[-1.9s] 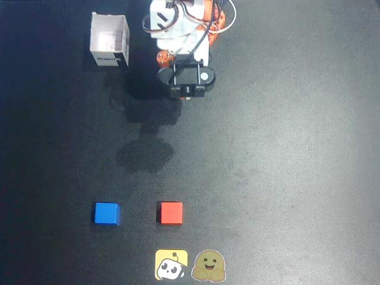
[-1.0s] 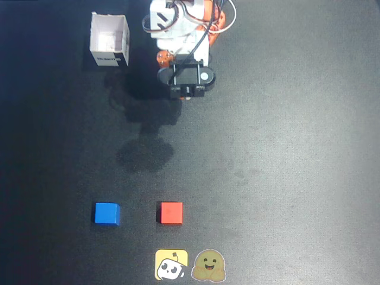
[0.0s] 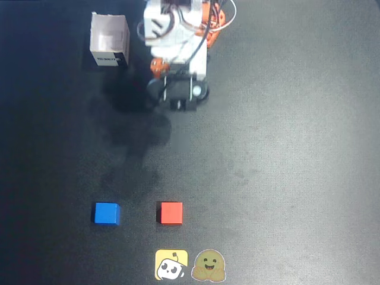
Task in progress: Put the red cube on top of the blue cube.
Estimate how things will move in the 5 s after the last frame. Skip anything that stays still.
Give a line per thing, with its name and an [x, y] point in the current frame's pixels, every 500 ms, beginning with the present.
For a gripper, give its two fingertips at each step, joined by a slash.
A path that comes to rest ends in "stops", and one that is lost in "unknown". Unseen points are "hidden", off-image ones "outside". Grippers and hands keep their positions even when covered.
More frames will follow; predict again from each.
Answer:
red cube: [172, 213] [172, 213] [172, 213] hidden [172, 213] [172, 213] [172, 213] [171, 213] [166, 210] [159, 206] [138, 197]
gripper: [182, 105]/[182, 105] [177, 144]/[177, 144] [173, 181]/[169, 180] [185, 200]/[155, 195] [187, 206]/[157, 201] [187, 212]/[158, 208] [188, 215]/[160, 211] [188, 214]/[172, 211] [184, 211]/[169, 208] [171, 207]/[156, 202] [152, 198]/[137, 191]

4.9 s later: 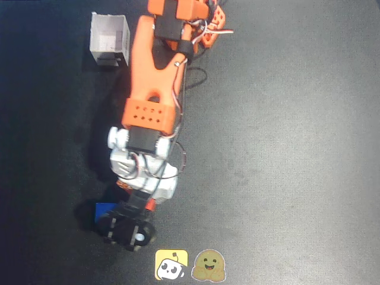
red cube: [143, 199] [116, 187] [104, 194] [96, 199] [98, 202] [98, 205] [98, 207] [101, 207] stops
gripper: [157, 200]/[142, 194] [131, 189]/[117, 182] [112, 196]/[98, 188] [109, 204]/[95, 195] [112, 203]/[99, 195] [109, 211]/[96, 202] [110, 210]/[97, 202] [112, 212]/[98, 203] [114, 214]/[100, 205] [114, 214]/[99, 205] [113, 215]/[93, 202]

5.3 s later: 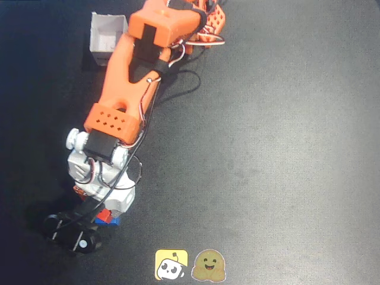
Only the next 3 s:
gripper: [114, 215]/[93, 203] [113, 212]/[91, 200] [116, 192]/[100, 185] [145, 148]/[145, 148] [176, 116]/[176, 116] [190, 112]/[190, 112] [192, 97]/[192, 97]

